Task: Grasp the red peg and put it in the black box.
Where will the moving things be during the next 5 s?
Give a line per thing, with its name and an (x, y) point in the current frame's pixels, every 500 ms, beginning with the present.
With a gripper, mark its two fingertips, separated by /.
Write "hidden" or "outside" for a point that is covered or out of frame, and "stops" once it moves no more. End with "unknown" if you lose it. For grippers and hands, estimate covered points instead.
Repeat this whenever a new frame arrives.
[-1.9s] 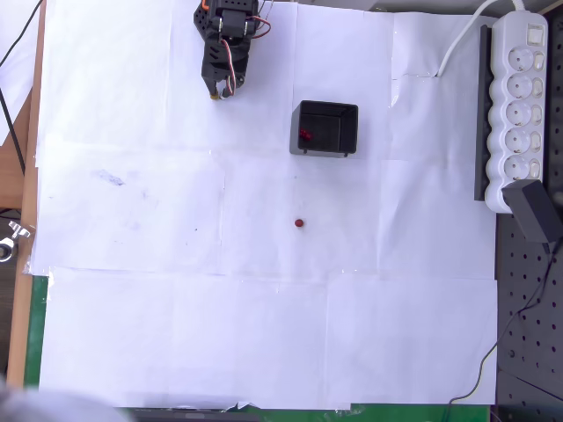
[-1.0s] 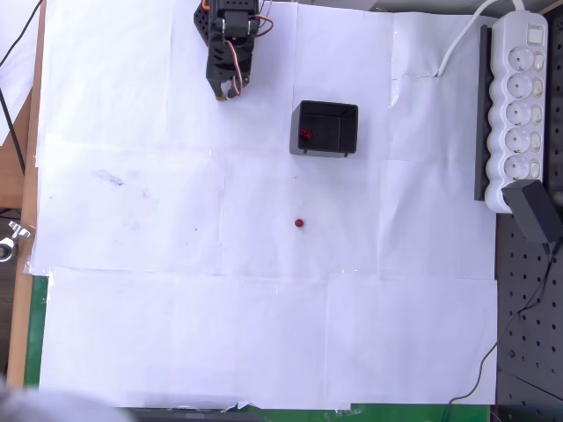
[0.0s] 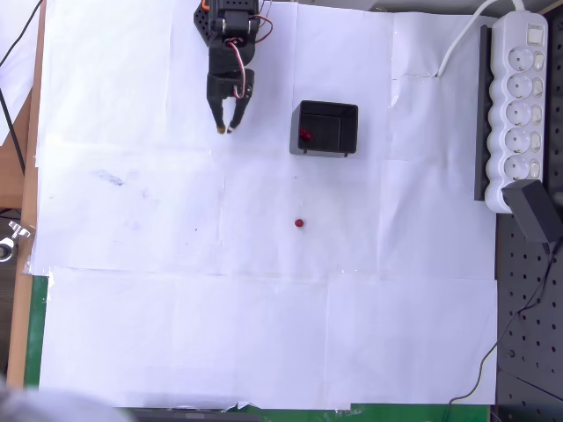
black robot gripper: (222, 132)/(229, 131) (236, 153)/(243, 152) (247, 167)/(255, 165) (254, 183)/(264, 182) (250, 187)/(278, 183) (247, 194)/(286, 186) (245, 204)/(287, 194) (256, 217)/(298, 204) (275, 225)/(315, 208) (287, 226)/(327, 206) (290, 226)/(329, 206)

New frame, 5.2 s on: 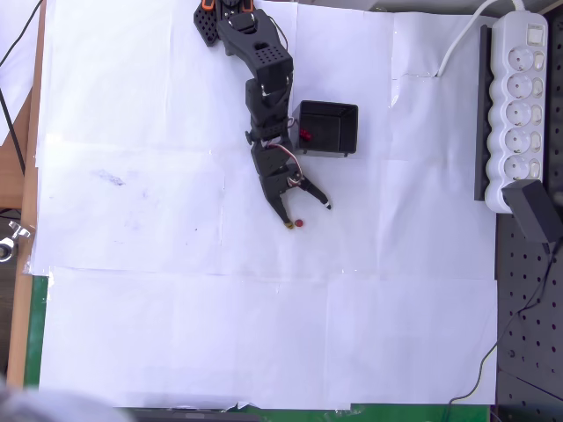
red peg: (299, 223) (297, 224) (296, 224) (290, 230) (284, 231) (307, 171) hidden (315, 132) (315, 132) hidden (315, 132)
black robot gripper: (290, 227)/(329, 207) (290, 227)/(318, 214) (290, 227)/(307, 220) (285, 233)/(296, 230) (278, 232)/(291, 230) (301, 172)/(313, 168) (319, 140)/(329, 135) (323, 134)/(386, 128) (307, 139)/(357, 131) (263, 138)/(274, 135) (232, 116)/(240, 114)

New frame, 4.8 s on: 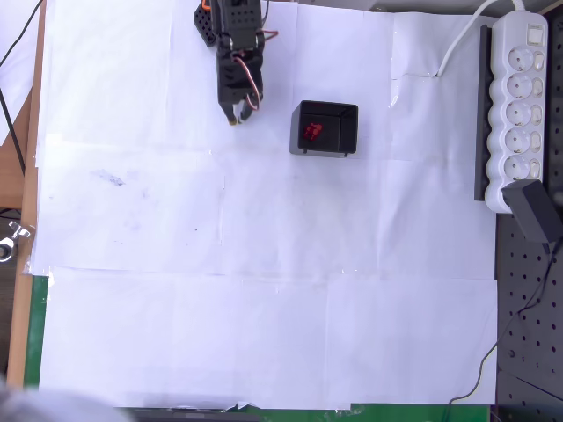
black robot gripper: (233, 123)/(241, 120) (231, 105)/(239, 103) (227, 98)/(235, 97) stops

